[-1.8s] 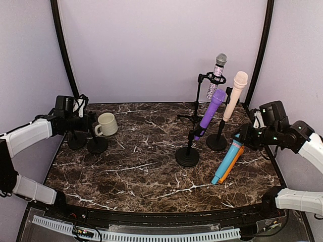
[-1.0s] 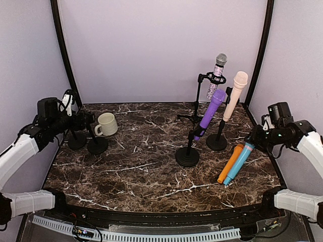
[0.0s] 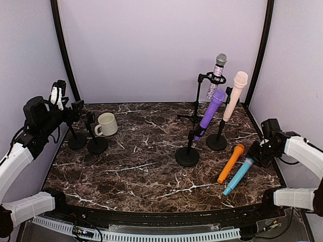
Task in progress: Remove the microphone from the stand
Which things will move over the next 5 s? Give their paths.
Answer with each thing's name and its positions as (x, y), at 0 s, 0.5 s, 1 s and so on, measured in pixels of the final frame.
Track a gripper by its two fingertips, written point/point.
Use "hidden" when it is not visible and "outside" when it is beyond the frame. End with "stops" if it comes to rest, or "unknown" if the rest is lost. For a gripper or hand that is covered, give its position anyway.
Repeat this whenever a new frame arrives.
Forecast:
purple microphone: (210, 113) (210, 113) (210, 113) (210, 113) (210, 113) (210, 113) (210, 113) (210, 113) (210, 113) (200, 119) (191, 124)
short black microphone stand: (189, 148) (189, 148) (189, 148) (189, 148) (189, 148) (189, 148) (189, 148) (189, 148) (189, 148) (179, 154) (170, 160)
left gripper: (82, 112)/(84, 102) (83, 113)/(84, 102) (93, 115)/(95, 107) (103, 118)/(106, 111) (155, 129)/(153, 122) (191, 138)/(187, 130) (196, 138)/(193, 132) (195, 138)/(193, 135) (196, 137)/(194, 133) (185, 142)/(184, 139) (175, 148)/(174, 144)
right gripper: (248, 157)/(247, 152) (252, 159)/(248, 152) (253, 149)/(250, 143) (253, 139)/(252, 134) (255, 126)/(254, 121) (255, 116)/(254, 112) (254, 112)/(253, 109) (253, 110)/(252, 107) (253, 110)/(252, 106) (255, 99)/(255, 95) (251, 89)/(252, 86)

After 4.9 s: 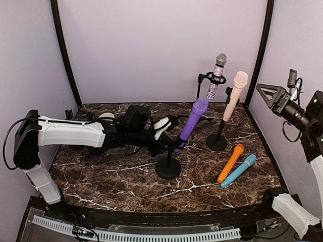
right gripper: (257, 88)/(257, 84) (211, 103)/(213, 100) (185, 113)/(189, 110) (183, 115)/(187, 112) (186, 114)/(190, 111) (187, 115)/(191, 112) (188, 115)/(193, 111) (189, 116)/(193, 112) (190, 117)/(194, 113) (191, 116)/(195, 112) (192, 115)/(196, 110)

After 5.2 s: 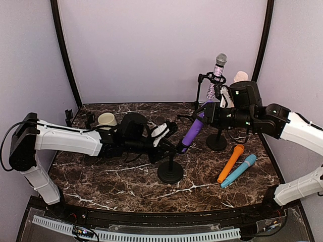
blue microphone: (239, 171) (239, 171) (239, 171) (239, 171) (239, 171) (239, 171) (239, 171) (240, 172) (248, 179) (256, 187) (261, 193)
orange microphone: (231, 163) (231, 163) (231, 163) (231, 163) (231, 163) (231, 163) (231, 163) (231, 164) (233, 165) (238, 167) (246, 172)
purple microphone: (195, 127) (204, 116) (229, 118) (243, 132) (245, 142) (240, 149) (230, 148) (227, 152) (220, 149) (224, 156) (230, 163)
short black microphone stand: (172, 163) (172, 162) (167, 160) (137, 150) (120, 141) (114, 135) stops
left gripper: (177, 152)/(177, 148) (177, 152)/(177, 148) (172, 148)/(171, 144) (140, 138)/(140, 134) (121, 129)/(120, 125) (114, 122)/(113, 118) (113, 122)/(112, 113) (104, 112)/(104, 106) (100, 118)/(101, 111) (99, 119)/(100, 112) (100, 120)/(101, 113)
right gripper: (192, 114)/(197, 110) (202, 103)/(206, 99) (226, 105)/(230, 101) (241, 119)/(244, 116) (246, 129)/(248, 125) (244, 135)/(245, 130) (236, 135)/(234, 131) (233, 138)/(230, 133) (234, 136)/(232, 128) (232, 132)/(234, 124) (234, 120)/(238, 114)

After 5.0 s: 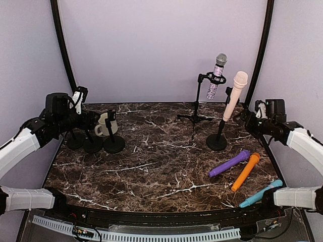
orange microphone: (246, 171) (250, 175) (255, 178) (259, 181) stops
pale pink microphone: (236, 95) (236, 95) (236, 95) (236, 95) (235, 95) (222, 97) (202, 101) (183, 105) (184, 111) stops
tall black microphone stand: (221, 124) (221, 124) (221, 124) (221, 124) (220, 124) (208, 128) (189, 134) (171, 141) (170, 146) stops
left gripper: (99, 120)/(100, 113) (110, 120)/(110, 113) (110, 119)/(111, 112) (110, 119)/(111, 112) (110, 119)/(111, 112) (117, 118)/(116, 110) (130, 117)/(125, 106) (144, 117)/(136, 103) (163, 125)/(158, 109) (171, 125)/(168, 108) (172, 123)/(169, 107)
right gripper: (234, 120)/(239, 114) (222, 120)/(228, 117) (223, 106)/(231, 106) (225, 98)/(235, 98) (227, 96)/(236, 97) (214, 98)/(223, 98) (194, 104)/(201, 102) (176, 109)/(181, 106) (176, 116)/(181, 112) stops

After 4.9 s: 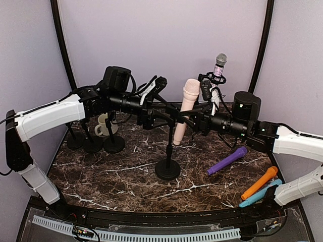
pale pink microphone: (186, 111) (185, 112) (185, 113) (184, 113) (181, 113) (178, 116) (179, 124) (180, 132) (181, 137) stops
tall black microphone stand: (170, 146) (170, 147) (170, 147) (169, 147) (169, 147) (168, 149) (168, 154) (170, 158) (171, 161) stops
left gripper: (175, 123)/(172, 107) (163, 123)/(158, 106) (165, 106)/(163, 104) (171, 100)/(169, 98) (173, 107)/(171, 104) (169, 109)/(168, 106) (170, 118)/(169, 115) (171, 127)/(169, 124) (166, 134)/(165, 132) (160, 134)/(158, 131) (159, 132)/(157, 129)
right gripper: (178, 114)/(183, 111) (177, 116)/(182, 113) (177, 117)/(182, 114) (176, 118)/(181, 115) (173, 118)/(178, 115) (171, 121)/(176, 118) (171, 129)/(176, 126) (173, 137)/(177, 134) (174, 142)/(179, 139) (179, 135)/(184, 133) (174, 126)/(180, 123)

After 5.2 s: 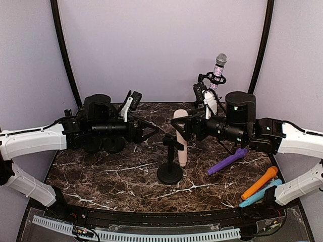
pale pink microphone: (182, 137) (182, 134) (181, 135) (181, 135) (181, 136) (181, 135) (187, 132) (213, 133) (240, 144) (246, 159) (245, 167)
tall black microphone stand: (171, 161) (171, 161) (170, 164) (170, 165) (170, 165) (170, 164) (169, 162) (147, 152) (116, 146) (100, 144) (100, 145)
left gripper: (159, 131)/(157, 128) (158, 130)/(155, 126) (161, 143)/(158, 131) (166, 154)/(162, 137) (168, 156)/(166, 141) (172, 150)/(171, 144) (172, 149)/(171, 144) (150, 139)/(149, 135) (117, 133)/(116, 129) (99, 133)/(98, 129) (99, 134)/(97, 129)
right gripper: (171, 122)/(177, 119) (171, 122)/(177, 119) (171, 123)/(177, 120) (170, 124)/(176, 120) (170, 123)/(176, 120) (171, 123)/(177, 120) (178, 119)/(183, 116) (207, 117)/(211, 113) (240, 127)/(242, 122) (252, 144)/(252, 139) (252, 153)/(251, 148)

